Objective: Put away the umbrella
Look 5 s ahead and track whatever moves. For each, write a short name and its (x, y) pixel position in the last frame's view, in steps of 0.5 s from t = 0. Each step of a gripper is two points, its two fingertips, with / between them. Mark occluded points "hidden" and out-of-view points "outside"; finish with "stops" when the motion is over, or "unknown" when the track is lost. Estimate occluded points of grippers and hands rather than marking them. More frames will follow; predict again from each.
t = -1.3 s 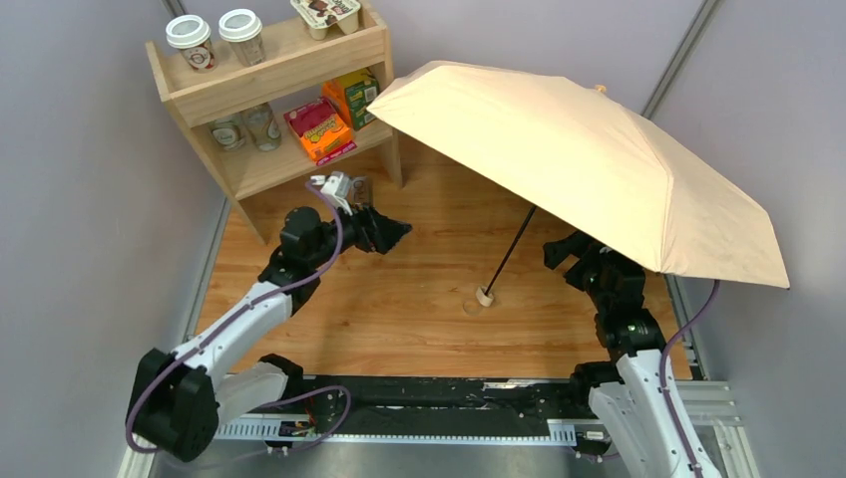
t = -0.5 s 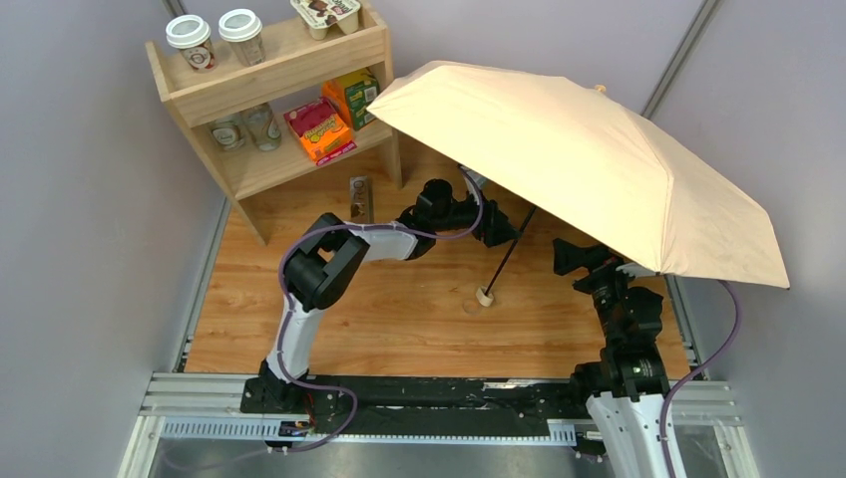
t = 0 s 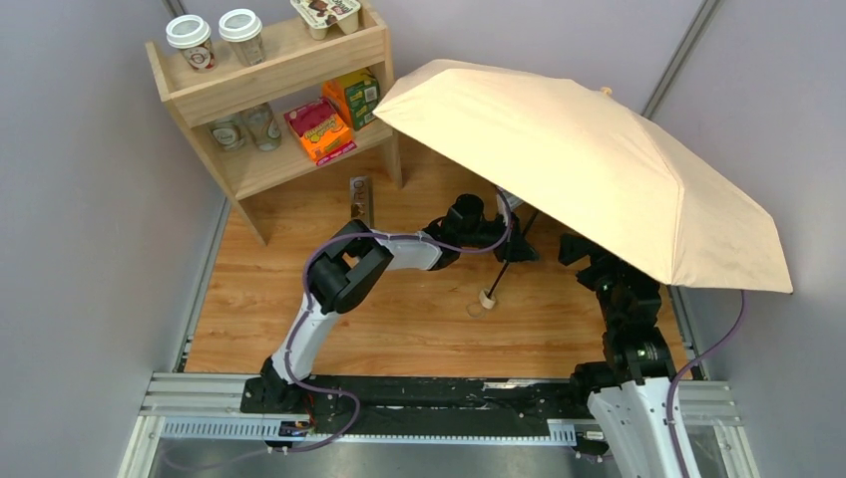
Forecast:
beige folding umbrella: (588, 173) (621, 167) (654, 162) (687, 156) (647, 127) (648, 131) (648, 123) (644, 100) stops
robot's left gripper: (538, 256)/(539, 256) (529, 240)/(529, 240) (511, 239)/(512, 240) (538, 230)/(538, 230) (505, 224)/(505, 225) (502, 230)/(502, 230) (520, 248)/(520, 248) (552, 239)/(552, 239) (556, 256)/(557, 257) (561, 257)/(561, 257) (566, 258)/(566, 258)
robot's right gripper: (563, 235)/(591, 255) (567, 182)/(592, 205) (576, 140)/(594, 170) (607, 131)/(626, 165) (598, 115)/(612, 146) (598, 92)/(608, 117) (582, 119)/(592, 142) (596, 121)/(596, 139) (633, 75)/(624, 96) (647, 59)/(634, 73) (646, 58)/(639, 64)

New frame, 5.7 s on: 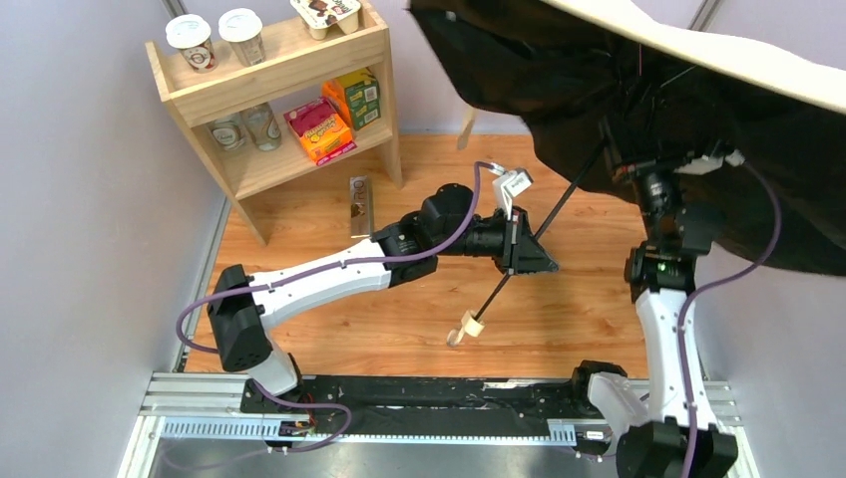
beige folding umbrella: (642, 121) (642, 127) (640, 128) (624, 148) (588, 189) (577, 196) (562, 191) (562, 189) (565, 209) (566, 209) (566, 196)
robot's left gripper: (558, 262)/(559, 263) (537, 275)/(545, 281) (517, 290)/(517, 290) (497, 326)/(497, 326) (493, 306)/(493, 306) (491, 287)/(491, 287) (473, 275)/(483, 283) (491, 283)/(500, 291) (495, 266)/(495, 266) (490, 266)/(490, 266) (433, 292)/(441, 306)
robot's right gripper: (606, 114)/(604, 117) (595, 123)/(593, 127) (573, 107)/(574, 111) (537, 153)/(540, 155) (508, 183)/(511, 185) (487, 200)/(490, 200) (480, 212)/(484, 212) (483, 200)/(486, 200) (489, 206)/(492, 205) (485, 209)/(488, 209) (484, 204)/(488, 202)

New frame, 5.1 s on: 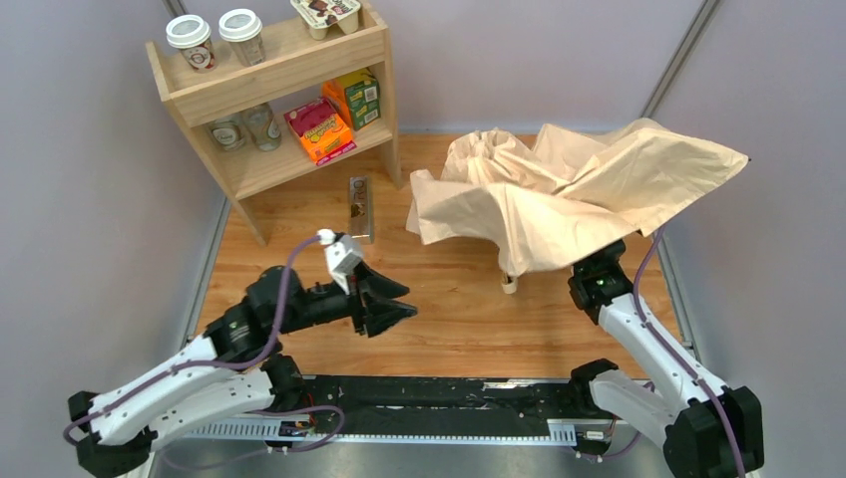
beige folding umbrella: (566, 193) (546, 222) (555, 226) (553, 227) (557, 222) (561, 217) (571, 218) (573, 213) (575, 216) (562, 222) (566, 224)
robot's left gripper: (412, 289)/(420, 307) (390, 178)/(417, 195) (435, 184)/(449, 202) (421, 195)/(438, 217) (431, 203)/(447, 221) (413, 217)/(424, 241) (443, 219)/(453, 243) (444, 220)/(458, 240) (462, 209)/(481, 228) (462, 210)/(476, 227) (441, 229)/(458, 249)
robot's right gripper: (482, 210)/(486, 205) (485, 226)/(489, 220) (485, 232)/(489, 225) (485, 229)/(488, 222) (485, 227)/(488, 220) (485, 222)/(488, 216) (499, 196)/(505, 193) (507, 193)/(513, 191) (490, 213)/(496, 208) (473, 241)/(477, 235) (474, 252)/(477, 245)

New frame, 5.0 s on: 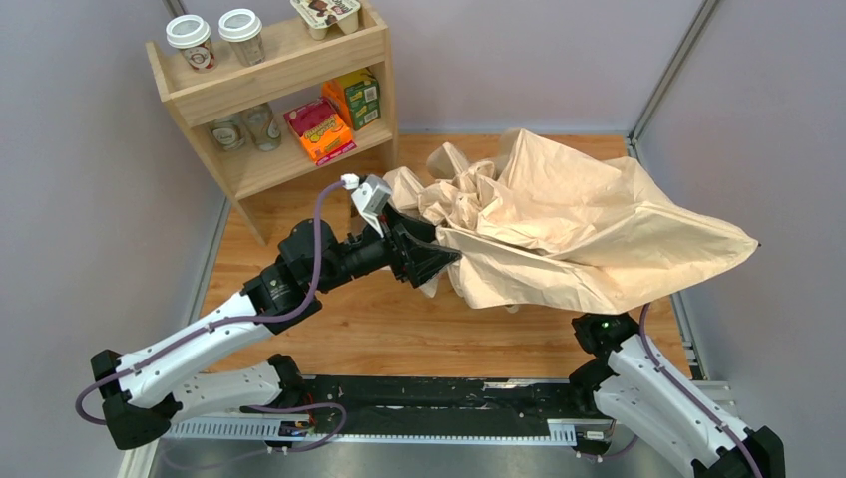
beige folding umbrella: (566, 224) (568, 224) (568, 223) (567, 226) (555, 234) (541, 247) (533, 270) (533, 263) (533, 256) (533, 249) (543, 228)
robot's left gripper: (443, 229)/(460, 249) (455, 223)/(471, 246) (463, 217)/(474, 240) (456, 215)/(473, 233) (442, 211)/(462, 224) (419, 209)/(439, 224) (449, 214)/(464, 234) (460, 204)/(468, 214) (444, 183)/(457, 196) (395, 199)/(409, 216) (395, 229)/(405, 248)
robot's right gripper: (474, 252)/(477, 244) (471, 253)/(474, 246) (470, 253)/(472, 245) (468, 254)/(471, 246) (468, 254)/(471, 247) (463, 264)/(466, 257) (462, 266)/(464, 259) (460, 254)/(463, 247) (466, 239)/(470, 234) (471, 231)/(476, 227) (495, 209)/(502, 206)

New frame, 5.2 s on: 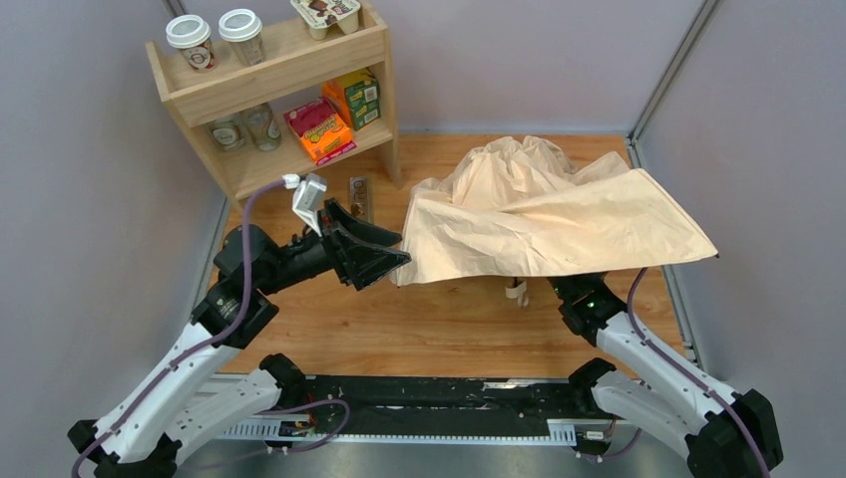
beige folding umbrella: (547, 219) (542, 218) (538, 213) (541, 217) (541, 221) (541, 218) (530, 214) (446, 203) (399, 207) (409, 226) (436, 240)
robot's left gripper: (403, 235)/(411, 252) (439, 216)/(450, 228) (463, 206)/(472, 218) (461, 205)/(477, 218) (442, 222)/(462, 229) (472, 209)/(489, 217) (479, 216)/(479, 216) (423, 206)/(423, 206) (401, 212)/(401, 212) (398, 230)/(398, 230) (433, 256)/(433, 256)
robot's right gripper: (503, 205)/(510, 203) (486, 220)/(492, 216) (470, 237)/(474, 232) (471, 240)/(475, 234) (469, 246)/(473, 240) (466, 245)/(470, 239) (461, 265)/(472, 246) (491, 281)/(516, 270) (481, 275)/(508, 269) (484, 277)/(502, 245) (452, 253)/(452, 252)

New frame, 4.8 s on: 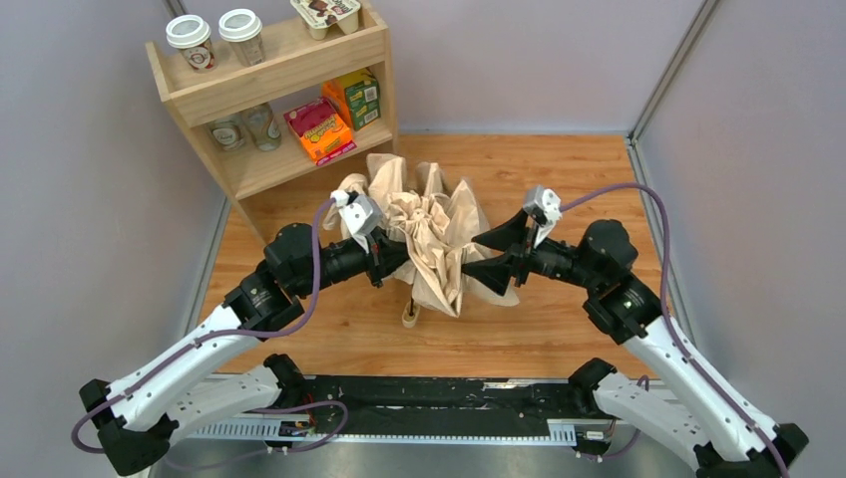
beige folding umbrella: (426, 239) (438, 244) (440, 251) (445, 262) (451, 274) (444, 278) (445, 288) (448, 293) (449, 288) (455, 285) (457, 284)
robot's left gripper: (422, 246)/(422, 246) (441, 259)/(441, 259) (435, 263)/(435, 263) (438, 276)/(438, 276) (451, 293)/(451, 293) (455, 298)/(455, 298) (456, 303)/(456, 303) (458, 303)/(458, 303) (459, 293)/(456, 302) (451, 275)/(450, 304) (397, 233)/(415, 255)
robot's right gripper: (461, 266)/(471, 240) (440, 256)/(441, 256) (461, 277)/(485, 246) (482, 299)/(501, 262) (457, 305)/(465, 263) (441, 305)/(440, 264) (436, 307)/(428, 285) (444, 307)/(439, 292) (445, 303)/(441, 288) (453, 300)/(452, 285) (466, 290)/(469, 280)

